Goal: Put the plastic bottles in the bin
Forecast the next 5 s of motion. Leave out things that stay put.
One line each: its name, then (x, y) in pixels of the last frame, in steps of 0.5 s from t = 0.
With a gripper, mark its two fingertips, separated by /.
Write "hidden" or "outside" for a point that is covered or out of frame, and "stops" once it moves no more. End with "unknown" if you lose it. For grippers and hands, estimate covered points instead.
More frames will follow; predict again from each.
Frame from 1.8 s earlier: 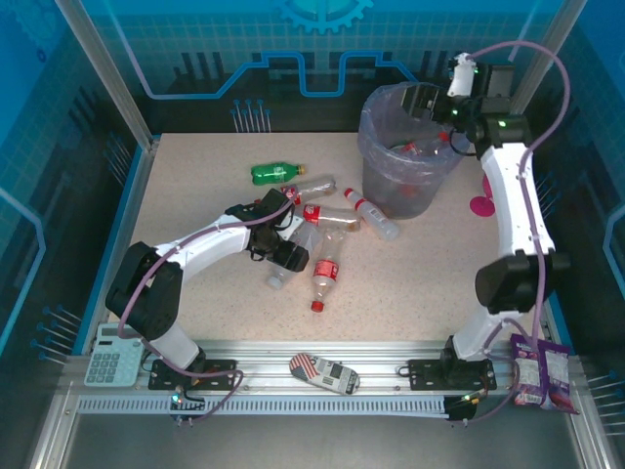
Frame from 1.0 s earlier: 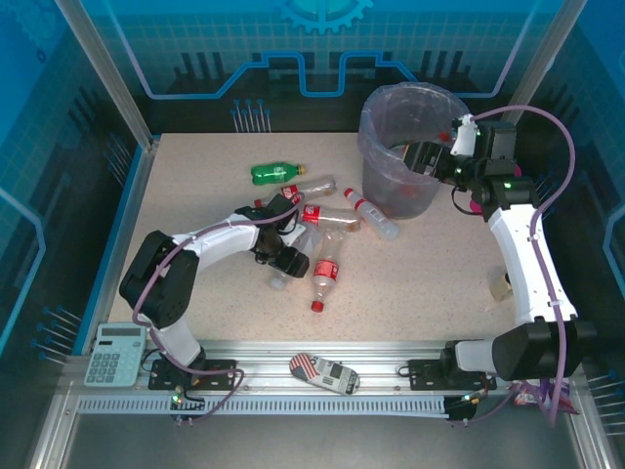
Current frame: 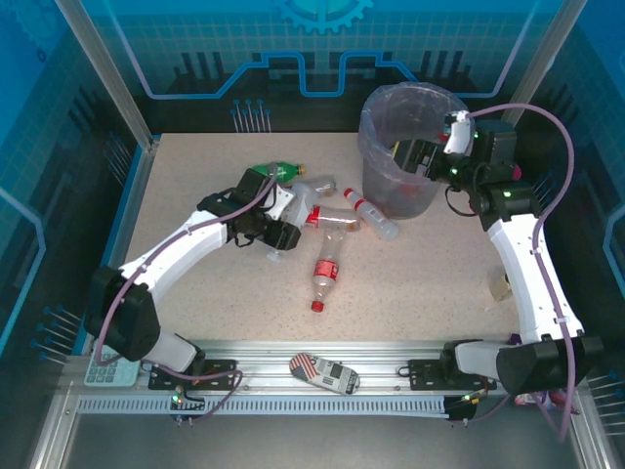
clear bottle with white label: (292, 219) (309, 200) (313, 197) (317, 193) (362, 128) (425, 89) (422, 98) (401, 116) (401, 119) (413, 128) (410, 137)
robot's left gripper: (277, 231)/(295, 240) (300, 213)/(316, 218) (309, 216)/(322, 221) (306, 212)/(327, 219) (290, 214)/(312, 218) (297, 238)/(323, 243) (304, 251)/(330, 261) (304, 257)/(330, 268) stops
robot's right gripper: (397, 149)/(422, 155) (323, 179)/(348, 180) (312, 178)/(332, 182) (314, 174)/(329, 177) (350, 103)/(367, 103) (443, 59)/(463, 64) (418, 88)/(436, 93) (401, 94)/(418, 98) (400, 86)/(418, 90) (414, 100)/(432, 104) (401, 122)/(422, 127)

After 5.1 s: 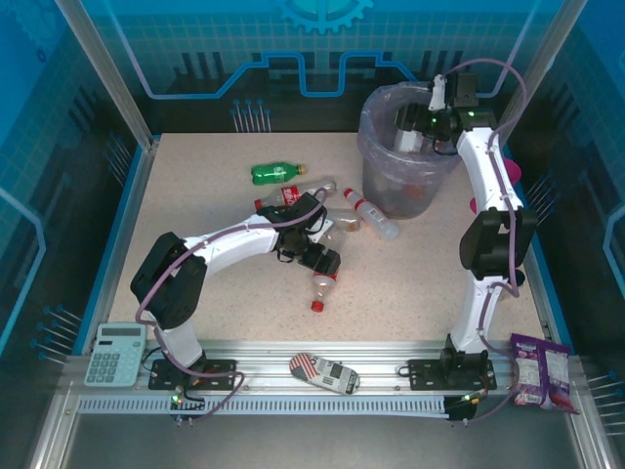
clear cola bottle with red label: (327, 267) (327, 267) (327, 267) (327, 267) (327, 267) (325, 267) (320, 238) (320, 207) (327, 202) (334, 183) (396, 106)
robot's left gripper: (306, 257)/(332, 269) (305, 257)/(330, 269) (305, 257)/(328, 269) (304, 257)/(329, 269) (305, 266)/(332, 280) (309, 277)/(328, 287) (310, 265)/(327, 274) (313, 221)/(327, 227) (322, 220)/(334, 226) (312, 218)/(336, 227) (291, 222)/(317, 227)
robot's right gripper: (400, 121)/(423, 127) (410, 102)/(435, 106) (398, 122)/(413, 124) (396, 117)/(416, 120) (405, 120)/(436, 124) (405, 157)/(434, 163) (394, 160)/(421, 166) (344, 168)/(368, 169) (322, 170)/(339, 173) (329, 158)/(343, 160) (399, 69)/(416, 68)

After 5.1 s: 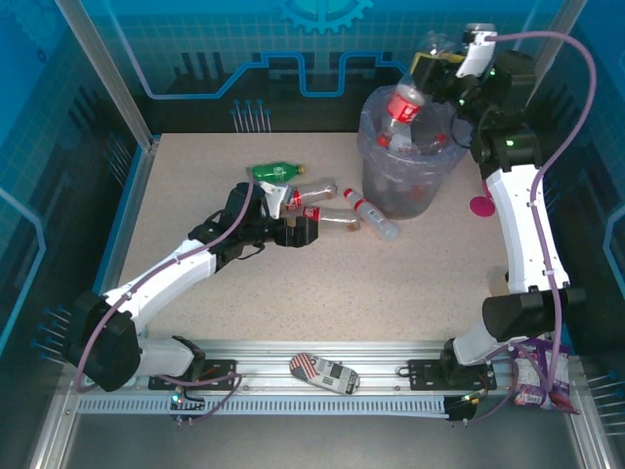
clear cola bottle with red label: (411, 89) (411, 101) (403, 113) (392, 123) (388, 119) (385, 121) (384, 123) (392, 120) (409, 121) (419, 134) (429, 146)
robot's right gripper: (418, 59)/(436, 59) (427, 51)/(445, 52) (404, 84)/(419, 85) (386, 97)/(400, 97) (377, 104)/(400, 104) (393, 87)/(419, 86) (366, 95)/(393, 94) (375, 103)/(394, 104) (409, 80)/(427, 84) (438, 92)/(456, 96) (426, 112)/(451, 119)

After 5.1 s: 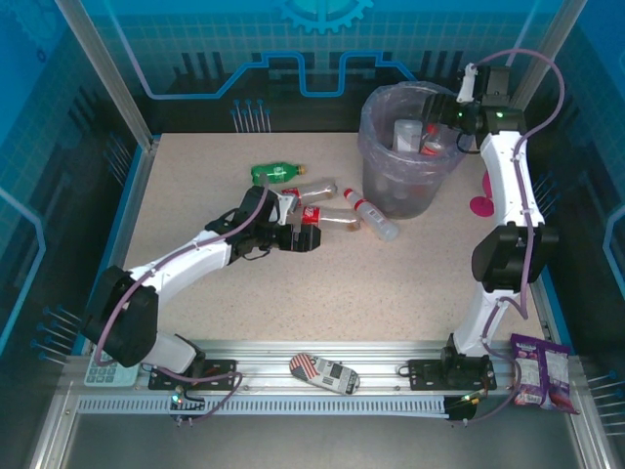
clear cola bottle with red label: (320, 217) (320, 217) (320, 217) (320, 217) (320, 218) (319, 221) (317, 227) (315, 234) (313, 232) (311, 215) (310, 197)
robot's left gripper: (291, 236)/(318, 238) (297, 216)/(325, 219) (299, 215)/(327, 219) (309, 201)/(336, 209) (310, 212)/(332, 228) (309, 222)/(329, 240) (302, 226)/(325, 245) (310, 218)/(326, 242) (301, 241)/(315, 261) (299, 235)/(311, 250) (297, 200)/(314, 212)
robot's right gripper: (428, 109)/(454, 115) (441, 97)/(463, 101) (440, 105)/(458, 108) (427, 100)/(453, 105) (429, 116)/(456, 121) (423, 140)/(448, 147) (420, 146)/(443, 154) (427, 146)/(451, 154) (424, 153)/(447, 161) (424, 153)/(447, 161) (394, 150)/(417, 154)

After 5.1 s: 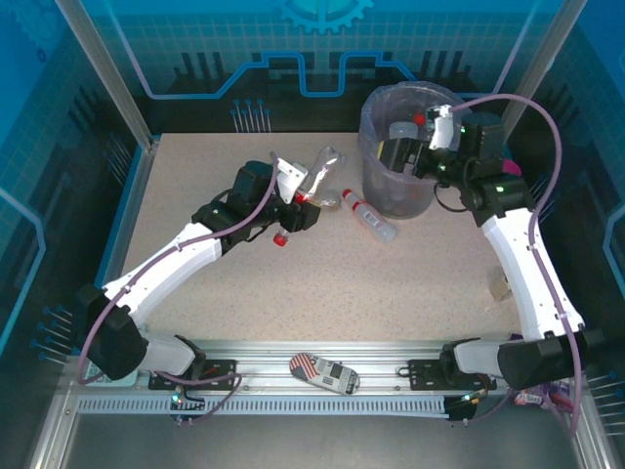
clear bottle with white label: (402, 146) hidden hidden hidden (401, 147) (401, 147) (402, 148) (402, 152) (394, 153) stops
clear cola bottle with red label: (425, 143) hidden hidden hidden (425, 143) (425, 143) (425, 143) (424, 143) (425, 147) (422, 155) (422, 156)
clear cola bottle with red label: (310, 193) (317, 194) (320, 193) (329, 177) (400, 99) (426, 89) (408, 101) (397, 118) (394, 123) (394, 129) (393, 129)
robot's left gripper: (301, 197)/(318, 209) (313, 200)/(329, 214) (314, 196)/(330, 209) (308, 186)/(335, 206) (274, 181)/(305, 194) (277, 187)/(307, 198) (278, 190)/(308, 200) (280, 194)/(310, 203) (283, 194)/(312, 204) stops
robot's right gripper: (381, 148)/(405, 152) (331, 152)/(354, 155) (328, 156)/(346, 159) (334, 147)/(349, 150) (434, 61)/(449, 69) (454, 57)/(472, 66) (421, 62)/(441, 65) (403, 88)/(422, 91) (391, 93)/(410, 93) (395, 105)/(413, 107) (395, 106)/(416, 109)

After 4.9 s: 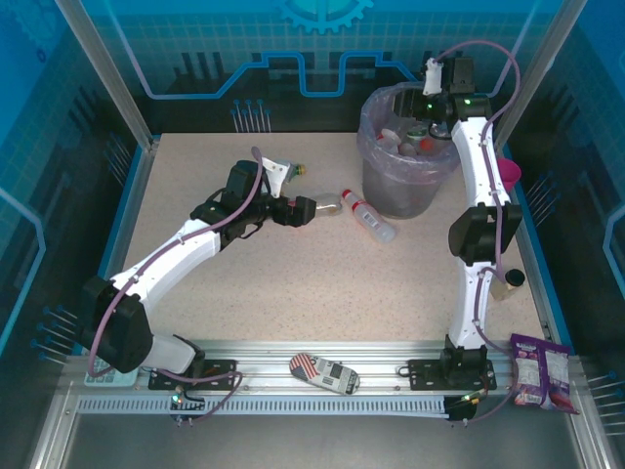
clear cola bottle with red label: (301, 210) (301, 210) (301, 210) (302, 212) (306, 214) (299, 206) (301, 198) (309, 192) (322, 168) (374, 109) (432, 82)
robot's left gripper: (284, 196)/(313, 206) (279, 190)/(309, 199) (281, 198)/(306, 213) (281, 204)/(303, 220) (288, 214)/(301, 226) (280, 217)/(293, 227) (282, 191)/(297, 198) (300, 194)/(313, 202) (298, 188)/(320, 200) (288, 180)/(317, 192) (287, 182)/(316, 192)
robot's right gripper: (396, 106)/(415, 109) (409, 90)/(437, 95) (426, 110)/(456, 114) (426, 152)/(455, 157) (425, 155)/(452, 162) (422, 155)/(449, 162) (354, 155)/(381, 156) (329, 151)/(351, 154) (332, 146)/(348, 147) (392, 64)/(413, 64) (463, 53)/(483, 58)

